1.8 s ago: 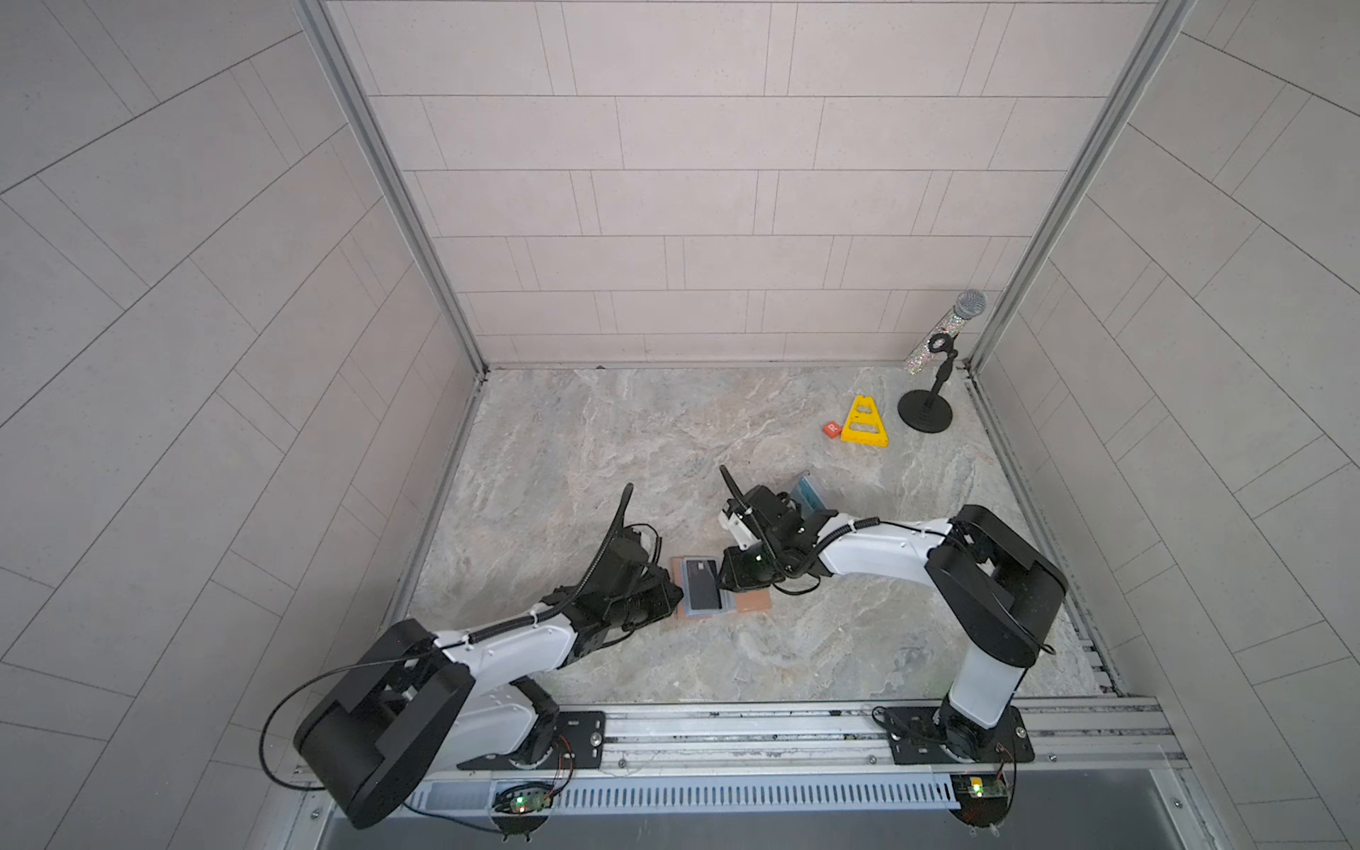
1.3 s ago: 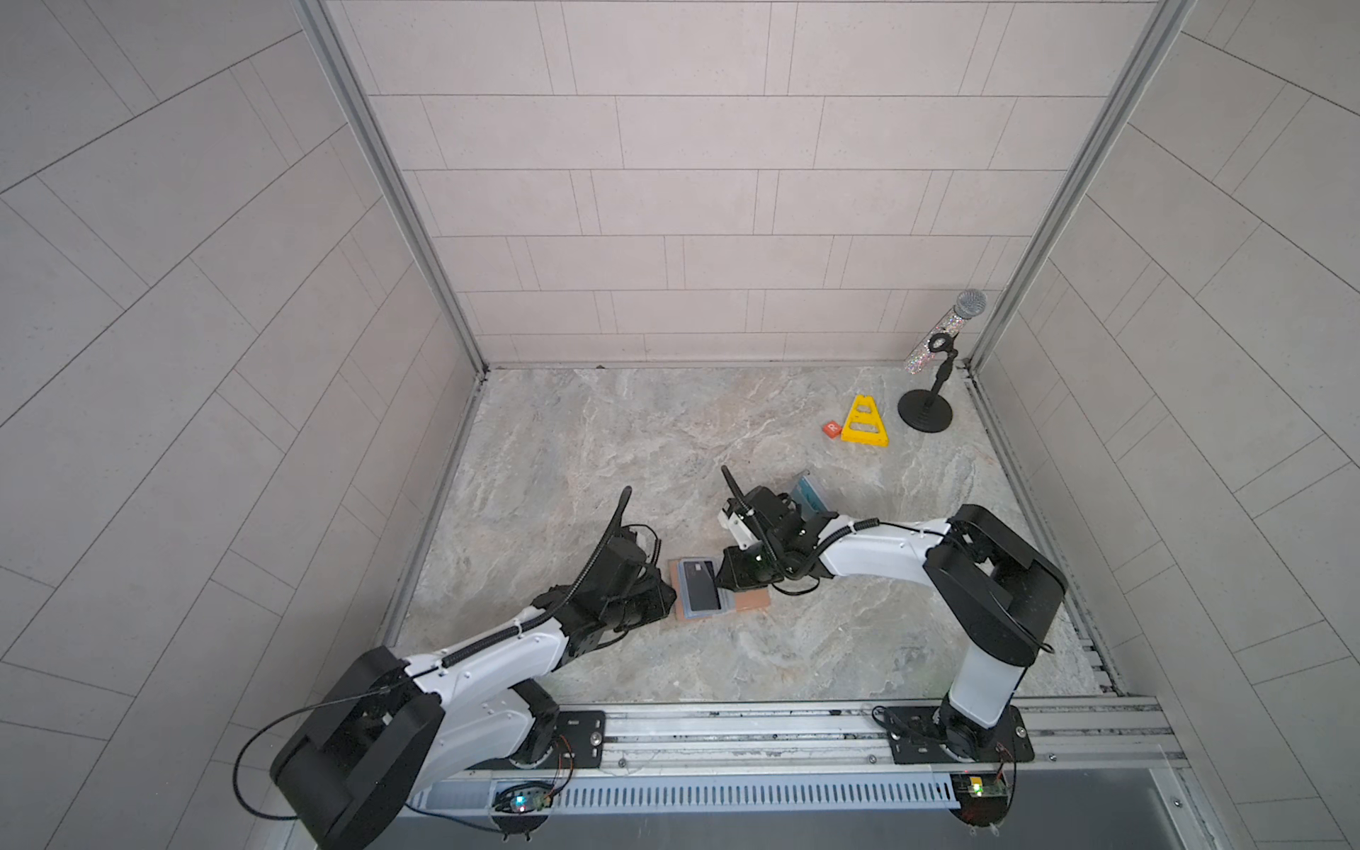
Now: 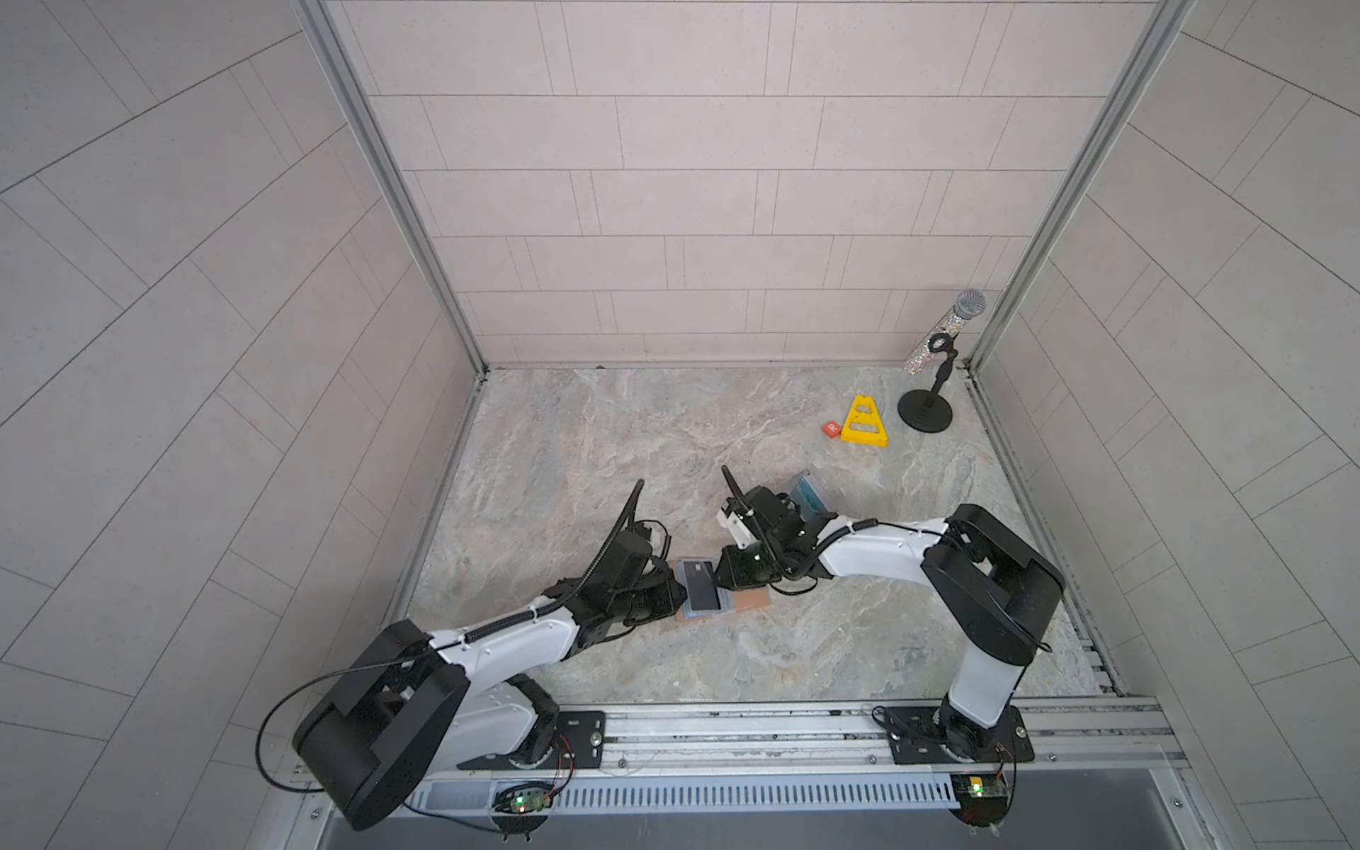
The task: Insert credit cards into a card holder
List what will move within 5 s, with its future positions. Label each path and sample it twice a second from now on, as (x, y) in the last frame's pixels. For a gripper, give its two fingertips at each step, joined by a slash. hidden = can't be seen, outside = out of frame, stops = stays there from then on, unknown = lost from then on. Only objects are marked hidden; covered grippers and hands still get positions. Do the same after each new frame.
black credit card: (701, 586) (705, 584) (718, 581) (734, 578) stops
left gripper: (688, 597)/(688, 589) (694, 592)/(694, 581) (710, 590)/(708, 578) (731, 593)/(727, 581) (734, 593)/(731, 582) (730, 590)/(728, 579) (719, 583)/(719, 570) (712, 577)/(712, 564) (731, 555)/(731, 543) (777, 516)/(777, 505) (785, 512)/(784, 503)
right gripper: (714, 576)/(716, 584) (723, 563)/(725, 571) (739, 556)/(741, 565) (754, 559)/(757, 567) (751, 564)/(753, 572) (746, 572)/(748, 580) (746, 567)/(749, 576) (756, 549)/(759, 557) (793, 510)/(797, 519) (811, 487)/(816, 495) (810, 489)/(814, 497)

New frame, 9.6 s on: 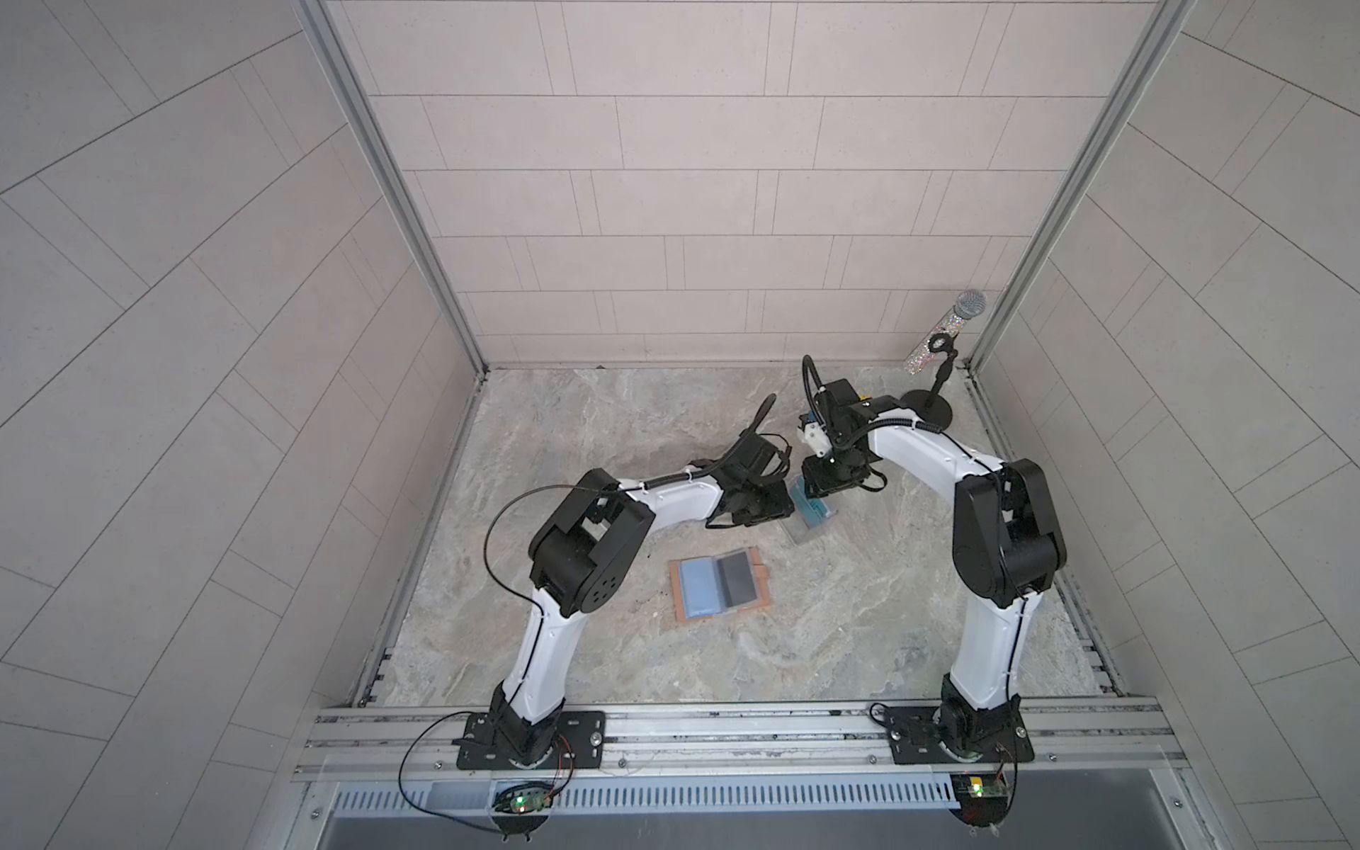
teal credit card: (810, 501) (810, 501) (811, 501) (812, 499) (813, 498) (814, 496) (820, 488) (828, 476) (789, 480) (749, 484) (734, 481)
left gripper: (795, 512)/(793, 504) (795, 512)/(793, 504) (795, 512)/(793, 504) (795, 512)/(793, 504) (795, 512)/(793, 504) (795, 512)/(793, 504) (795, 505)/(793, 496) (793, 493)/(791, 483) (766, 494)/(765, 484) (739, 495)/(738, 486) (731, 493)/(731, 485)
right gripper: (805, 491)/(812, 497) (805, 492)/(812, 499) (806, 495)/(812, 500) (810, 495)/(814, 500) (813, 492)/(817, 496) (814, 490)/(818, 494) (820, 483)/(824, 487) (828, 472)/(832, 476) (790, 476)/(793, 480) (751, 480)/(754, 484) (738, 475)/(738, 481)

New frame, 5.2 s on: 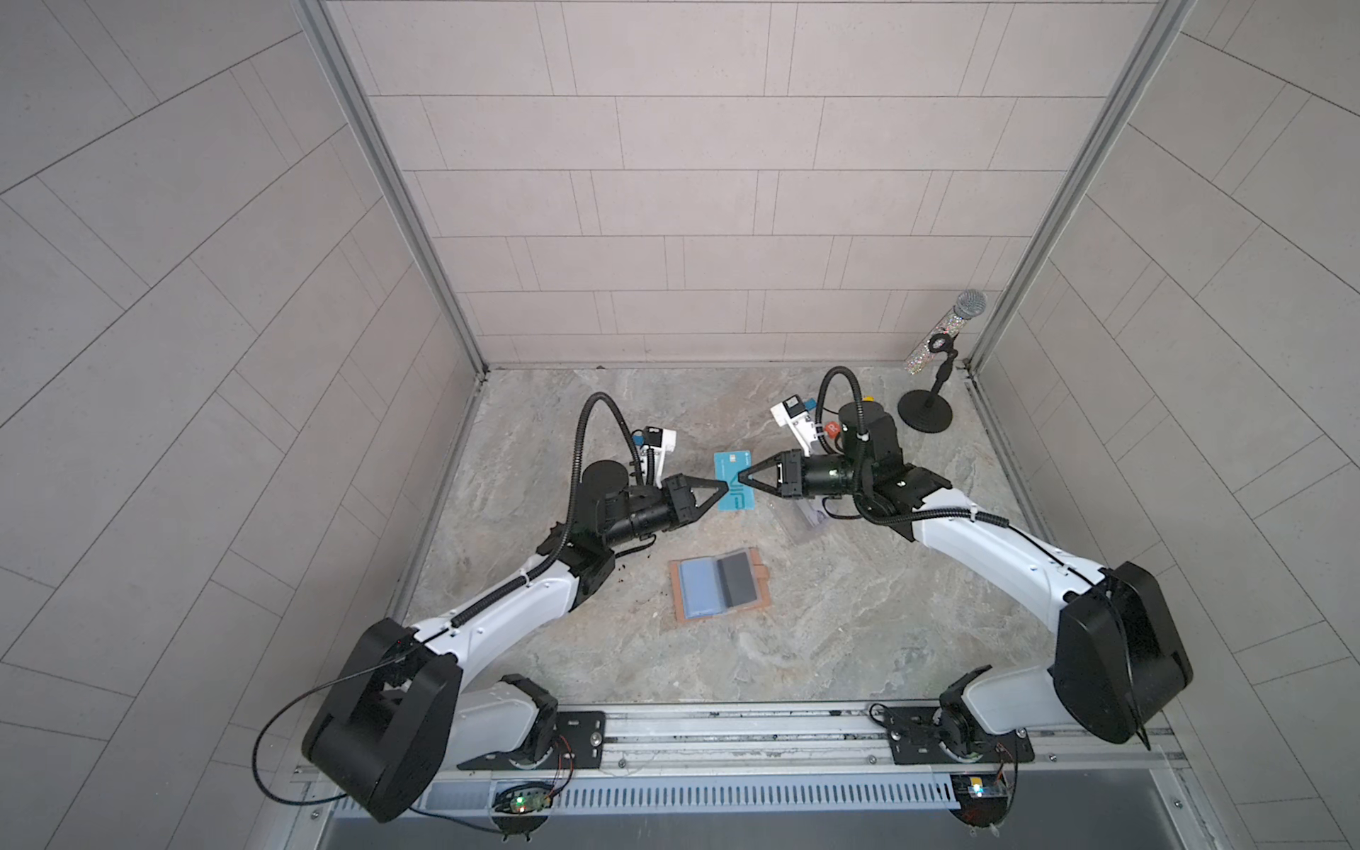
teal credit card: (733, 480) (716, 497) (702, 557) (703, 567) (706, 570) (706, 575) stops
left gripper: (729, 491)/(729, 484) (714, 506)/(714, 501) (700, 564)/(700, 559) (703, 574)/(703, 569) (706, 576)/(706, 572) (707, 581)/(707, 577) stops
right gripper: (737, 474)/(737, 480) (742, 491)/(744, 499) (760, 557)/(762, 565) (757, 574)/(759, 580) stops

